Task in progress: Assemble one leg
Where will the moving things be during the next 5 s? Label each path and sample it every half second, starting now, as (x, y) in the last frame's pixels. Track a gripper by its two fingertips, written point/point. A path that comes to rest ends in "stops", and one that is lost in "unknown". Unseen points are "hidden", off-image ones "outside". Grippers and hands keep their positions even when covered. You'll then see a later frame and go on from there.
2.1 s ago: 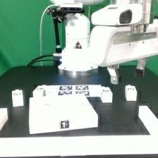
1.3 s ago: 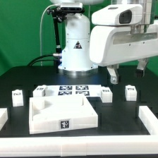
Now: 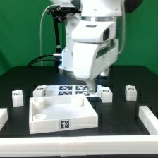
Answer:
white square tabletop: (63, 114) (63, 114) (63, 114) (63, 114) (63, 114) (63, 114) (63, 114) (63, 114) (64, 114) (68, 115) (85, 117)
gripper: (92, 92)/(101, 84) (81, 96)/(83, 86) (77, 97)/(77, 87) (69, 96)/(66, 87) (65, 98)/(61, 88) (61, 104)/(58, 93) (60, 104)/(57, 96) (58, 101)/(58, 100) (58, 101)/(58, 100) (66, 101)/(66, 100) (85, 104)/(84, 102)

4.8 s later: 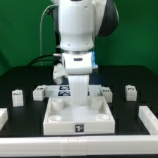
white square tabletop: (79, 116) (95, 119) (114, 122) (116, 123) (118, 124) stops
gripper: (79, 102)/(79, 101) (91, 105)/(91, 104) (105, 106)/(104, 105) (110, 109)/(110, 108) (110, 110)/(110, 109) (111, 115)/(108, 104) (111, 116)/(108, 104) (111, 109)/(109, 98) (109, 101)/(109, 91) (102, 99)/(113, 91) (105, 95)/(126, 91)

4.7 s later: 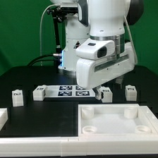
white table leg with tags: (131, 93) (131, 93) (131, 93) (131, 93) (131, 93) (131, 93) (131, 93) (133, 93) (131, 87) (129, 82) (127, 77)
gripper: (101, 97)/(117, 90) (109, 93)/(132, 90) (123, 91)/(145, 88) (122, 90)/(143, 87) (119, 88)/(140, 86) (121, 91)/(141, 89) (121, 94)/(141, 92) (128, 93)/(137, 92) (128, 93)/(137, 92) (126, 81)/(135, 80) (121, 77)/(130, 74)

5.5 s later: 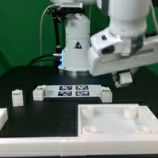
white table leg with tags: (125, 79) (119, 82) (118, 84) (126, 85) (134, 86) (141, 89) (147, 95) (148, 99) (147, 105) (146, 109) (145, 113)
gripper: (120, 80)/(129, 78) (114, 79)/(124, 77) (114, 79)/(124, 77) (133, 77)/(144, 75) (126, 80)/(137, 79) (135, 84)/(147, 82) (141, 91)/(153, 89) (139, 92)/(152, 90) (139, 99)/(152, 97) (136, 105)/(149, 103) (135, 110)/(148, 107)

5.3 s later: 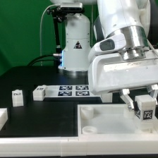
gripper: (136, 110)/(149, 108) (131, 111)/(155, 107) (129, 111)/(157, 106) (129, 112)/(157, 107) (133, 110)/outside (130, 107)/outside (130, 107)/outside (133, 108)/outside (125, 112)/(156, 105) (135, 111)/(156, 106) (137, 110)/(151, 107)

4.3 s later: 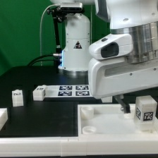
white table leg with tags: (146, 116) (145, 115) (144, 115) (142, 115) (143, 115) (144, 115) stops
gripper: (128, 112)/(157, 105) (137, 110)/(151, 107) (136, 110)/(150, 108) (136, 107)/(148, 109) (141, 106)/(149, 110) (137, 104)/(157, 112) (134, 107)/outside (132, 113)/outside (138, 112)/(156, 108) (138, 112)/(152, 110) (138, 110)/(151, 112)

